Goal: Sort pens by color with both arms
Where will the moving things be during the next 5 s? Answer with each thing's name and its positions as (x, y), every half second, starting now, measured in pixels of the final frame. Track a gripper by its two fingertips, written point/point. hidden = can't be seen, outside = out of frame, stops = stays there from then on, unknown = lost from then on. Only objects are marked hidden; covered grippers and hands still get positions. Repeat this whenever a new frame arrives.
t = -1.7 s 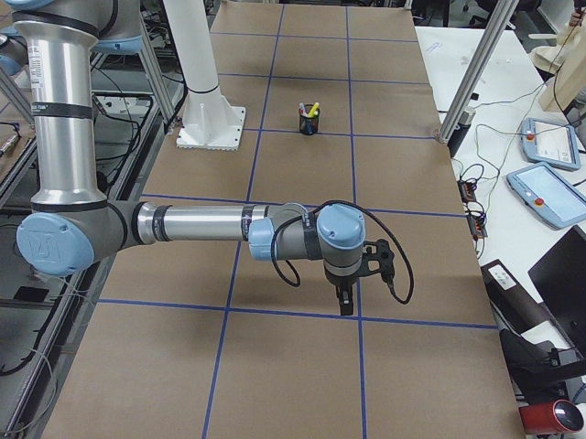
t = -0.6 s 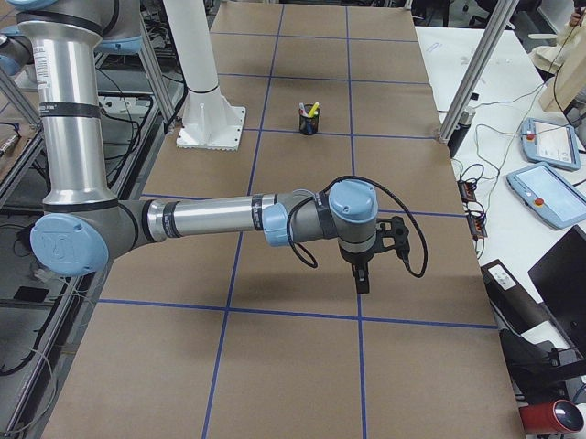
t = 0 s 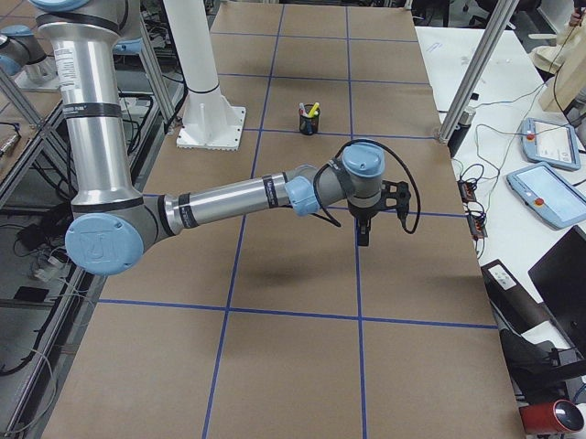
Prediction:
robot's right gripper: (364, 211)/(363, 240) (362, 170)/(357, 194) (354, 126)/(346, 146) (343, 105)/(331, 122) (331, 96)/(315, 109) (327, 86)/(310, 97) (329, 82)/(314, 93) (315, 85)/(301, 96) (308, 93)/(295, 102) (308, 97)/(295, 105) (305, 102)/(293, 110)

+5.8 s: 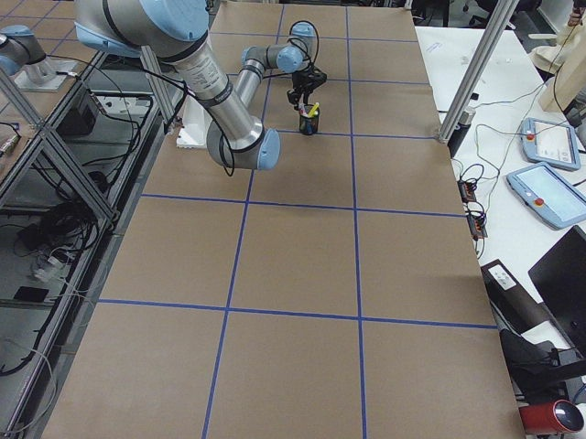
blue pen: (307, 117) (307, 117) (307, 117) (307, 116) (306, 111) (306, 104) (305, 98) (314, 103) (326, 112) (338, 122) (342, 132)
robot's left gripper: outside outside outside outside outside outside outside outside/(340, 1) (343, 18)/(343, 22) (334, 38)/(337, 42) (326, 51)/(329, 56)
robot's right gripper: (305, 105)/(296, 111) (304, 105)/(297, 110) (303, 106)/(298, 110) (302, 107)/(299, 109) (301, 105)/(298, 106) (298, 95)/(295, 97) (299, 84)/(296, 86) (309, 80)/(307, 82) (319, 100)/(317, 102) (329, 114)/(328, 117) (336, 128)/(335, 131)

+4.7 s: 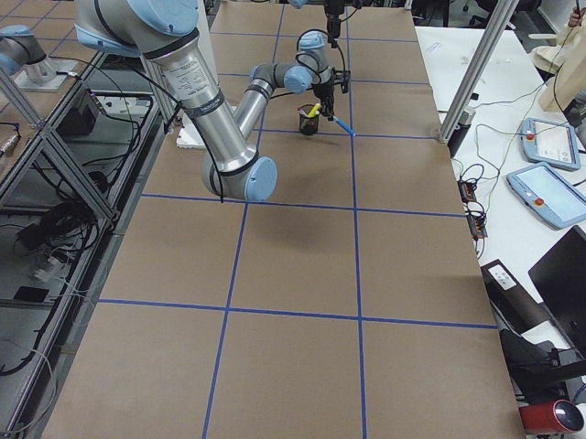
blue pen: (342, 125) (342, 136) (342, 146) (342, 152) stops
robot's left gripper: (330, 44)/(334, 49) (324, 54)/(327, 59) (320, 61)/(323, 67) (318, 64)/(322, 71) (314, 64)/(320, 73) (313, 78)/(321, 89) (312, 93)/(319, 105) (305, 100)/(310, 112) (301, 103)/(305, 114) (300, 106)/(302, 114) (297, 108)/(299, 115)
robot's right gripper: (332, 118)/(331, 121) (336, 133)/(335, 136) (332, 139)/(331, 143) (330, 133)/(330, 146) (327, 125)/(330, 140) (329, 127)/(334, 141) stops

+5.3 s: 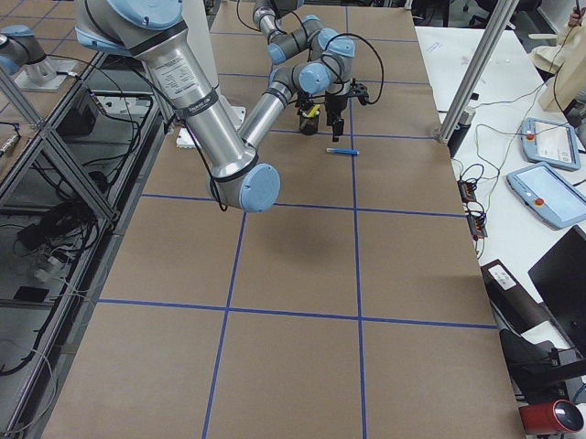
red and white marker: (306, 121) (306, 121) (306, 121) (306, 118) (306, 110) (311, 100) (334, 103) (357, 106) (356, 118) (352, 130) (345, 134)
robot's left gripper: (296, 109)/(298, 116) (295, 111)/(297, 116) (296, 111)/(296, 115) (295, 111)/(296, 114) (291, 103)/(291, 106) (287, 90)/(287, 93) (315, 89)/(315, 91) (342, 98)/(342, 100) (347, 112)/(347, 114) (344, 115)/(344, 117) (341, 115)/(341, 118)

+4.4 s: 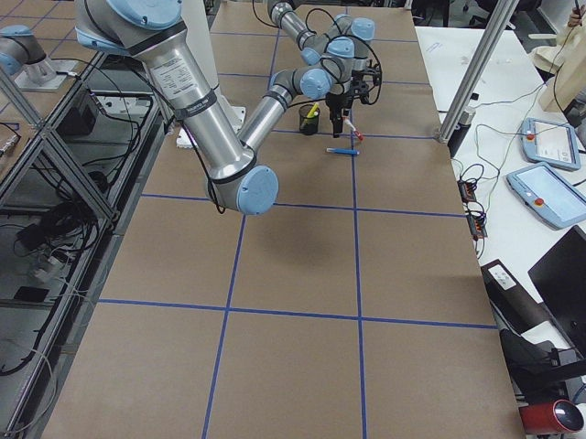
red and white marker: (353, 129) (347, 134) (340, 138) stops
robot's left gripper: (345, 114)/(345, 116) (339, 117)/(339, 120) (349, 97)/(348, 100) (341, 72)/(340, 75) (339, 57)/(337, 60) (342, 51)/(341, 54) stops
robot's right gripper: (332, 121)/(336, 138) (333, 120)/(336, 137) (335, 118)/(337, 134) (338, 108)/(336, 125) (339, 104)/(328, 119) (341, 109)/(326, 120) (325, 108)/(310, 117) (322, 108)/(307, 116) (322, 111)/(309, 118) (321, 111)/(311, 117) (323, 115)/(314, 119)

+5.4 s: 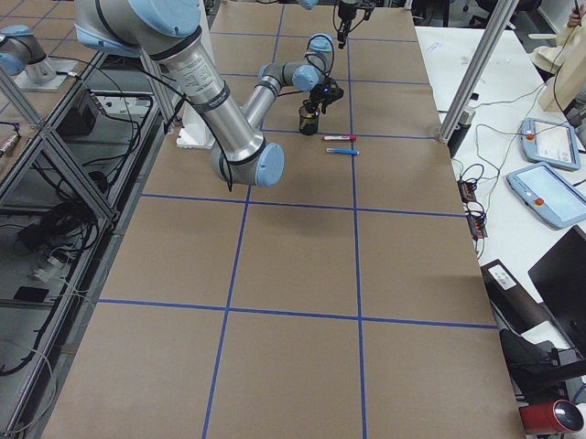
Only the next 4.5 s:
green highlighter: (309, 121) (309, 121) (308, 120) (308, 119) (308, 118) (313, 113) (318, 109) (324, 105) (333, 106) (338, 106)
robot's right gripper: (323, 114)/(314, 119) (321, 114)/(313, 119) (320, 115)/(313, 118) (318, 115)/(314, 117) (317, 113)/(313, 114) (316, 108)/(313, 110) (327, 105)/(323, 107) (332, 98)/(329, 101) (340, 100)/(338, 103) (348, 99)/(347, 102)

